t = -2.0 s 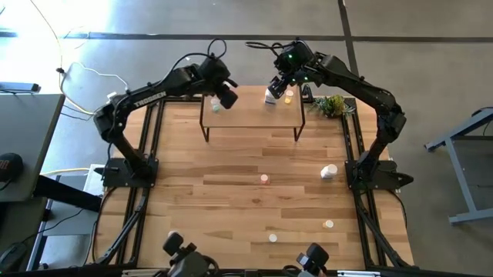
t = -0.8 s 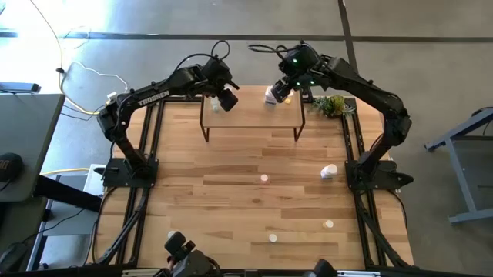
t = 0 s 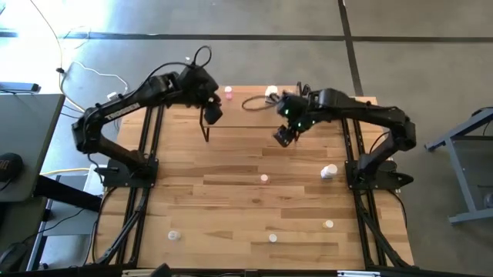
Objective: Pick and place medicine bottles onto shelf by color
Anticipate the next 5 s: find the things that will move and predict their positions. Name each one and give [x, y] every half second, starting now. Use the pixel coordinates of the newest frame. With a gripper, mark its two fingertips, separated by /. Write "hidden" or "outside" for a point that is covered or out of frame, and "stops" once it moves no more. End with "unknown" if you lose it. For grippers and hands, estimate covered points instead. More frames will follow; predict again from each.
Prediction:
small yellow bottle with white cap: [328, 225] [328, 225] [328, 225] [328, 225] hidden hidden hidden hidden hidden hidden [287, 101]
robot's left gripper: [216, 97]/[221, 105] [216, 113]/[220, 121] [218, 118]/[222, 127] [220, 126]/[224, 134] [221, 129]/[225, 137] [221, 128]/[225, 136] [220, 127]/[225, 135] [220, 125]/[224, 133] [219, 119]/[223, 128] [218, 115]/[221, 124] [217, 113]/[221, 122]
robot's right gripper: [281, 135]/[289, 127] [297, 164]/[306, 156] [311, 189]/[322, 184] [321, 213]/[330, 206] [326, 222]/[334, 215] [325, 228]/[333, 221] [325, 227]/[329, 223] [311, 223]/[315, 220] [288, 184]/[293, 182] [283, 132]/[287, 129] [291, 103]/[295, 100]

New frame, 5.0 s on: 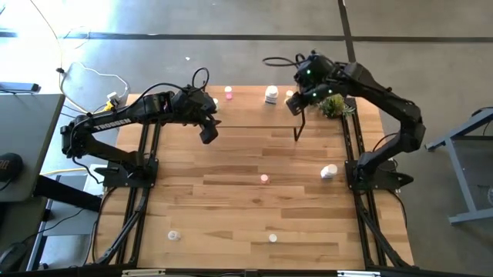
small yellow bottle with white cap: [287, 101] [282, 109] hidden hidden hidden hidden hidden hidden [297, 116] stops
robot's left gripper: [217, 113]/[221, 122] [217, 113]/[221, 121] [216, 113]/[221, 121] [217, 113]/[221, 121] [216, 113]/[221, 121] [217, 113]/[221, 121] [217, 115]/[221, 123] [208, 134]/[214, 145] [199, 170]/[203, 181] [183, 199]/[185, 212] [169, 221]/[171, 236]
robot's right gripper: [291, 103]/[295, 100] [285, 110]/[288, 107] [286, 118]/[289, 114] [296, 119]/[298, 115] [296, 121]/[298, 116] [296, 119]/[299, 113] [293, 116]/[297, 109] [287, 103]/[291, 96] [287, 97]/[292, 91] [288, 108]/[293, 102] [283, 119]/[288, 112]

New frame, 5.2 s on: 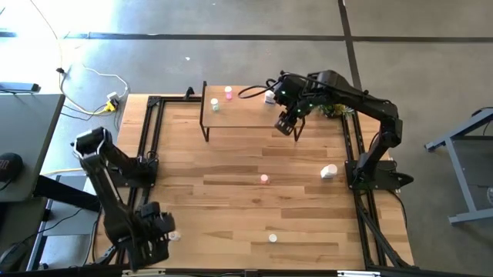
white medicine bottle: [174, 235] [174, 235] [175, 234] [176, 232] [190, 214] [206, 167] [217, 125] [226, 104] [227, 112] stops
robot's left gripper: [168, 225]/[170, 239] [171, 226]/[175, 239] [174, 225]/[178, 237] [176, 227]/[178, 234] [187, 214]/[191, 221] [205, 162]/[208, 169] [216, 119]/[219, 126] [224, 100]/[227, 106] [227, 108]/[229, 114] [224, 111]/[225, 118] [225, 110]/[226, 117]
robot's right gripper: [283, 121]/[287, 114] [282, 121]/[287, 114] [282, 121]/[287, 114] [282, 121]/[287, 114] [280, 120]/[285, 113] [280, 120]/[285, 113] [277, 119]/[282, 112] [277, 112]/[282, 105] [278, 111]/[283, 105] [274, 122]/[280, 117] [273, 141]/[279, 136]

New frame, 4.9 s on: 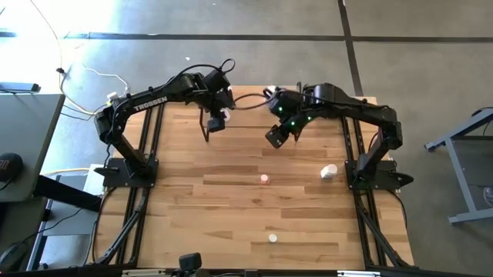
robot's left gripper: [225, 110]/[226, 117] [224, 105]/[225, 116] [229, 99]/[230, 111] [227, 107]/[227, 119] [214, 129]/[213, 142] [205, 145]/[204, 157] [203, 143]/[203, 155] stops
robot's right gripper: [273, 137]/[279, 132] [274, 153]/[282, 148] [277, 173]/[285, 167] [273, 183]/[282, 178] [277, 181]/[286, 176] [280, 180]/[287, 174] [278, 173]/[283, 167] [264, 177]/[268, 169] [264, 182]/[267, 171] stops

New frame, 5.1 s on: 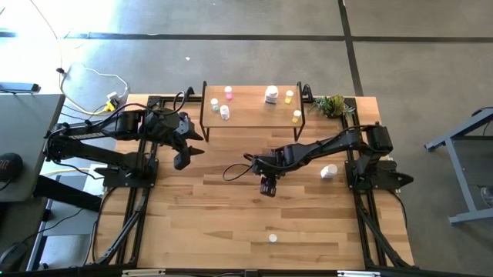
small coral bottle with white cap: hidden hidden [262, 157] [264, 120] [275, 95] [279, 103] [276, 111] stops
robot's left gripper: [204, 140]/[204, 152] [204, 139]/[205, 150] [204, 133]/[206, 145] [210, 121]/[213, 133] [217, 112]/[221, 123] [220, 114]/[224, 125] [220, 114]/[225, 124] [220, 114]/[225, 124] [220, 115]/[225, 125] [222, 117]/[225, 128] [231, 127]/[232, 139]
robot's right gripper: [263, 181]/[264, 174] [263, 180]/[264, 175] [260, 160]/[262, 156] [266, 119]/[268, 115] [278, 90]/[281, 86] [279, 108]/[281, 103] [275, 114]/[276, 110] [276, 116]/[277, 111] [276, 114]/[278, 109] [274, 110]/[277, 101] [269, 96]/[274, 89]

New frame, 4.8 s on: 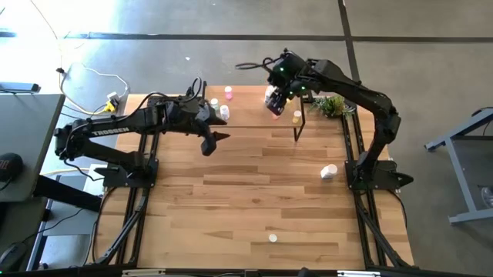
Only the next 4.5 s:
robot's left gripper: [227, 124]/[229, 135] [233, 141]/[233, 154] [233, 161]/[228, 177] [228, 165]/[224, 181] [226, 171]/[221, 187] [221, 170]/[216, 186] stops
robot's right gripper: [270, 101]/[275, 93] [265, 93]/[272, 87] [264, 111]/[271, 105] [275, 144]/[283, 137] [273, 179]/[281, 171] [275, 215]/[284, 208] [270, 234]/[280, 227] [268, 241]/[279, 234] [269, 239]/[278, 234] [272, 236]/[276, 233]

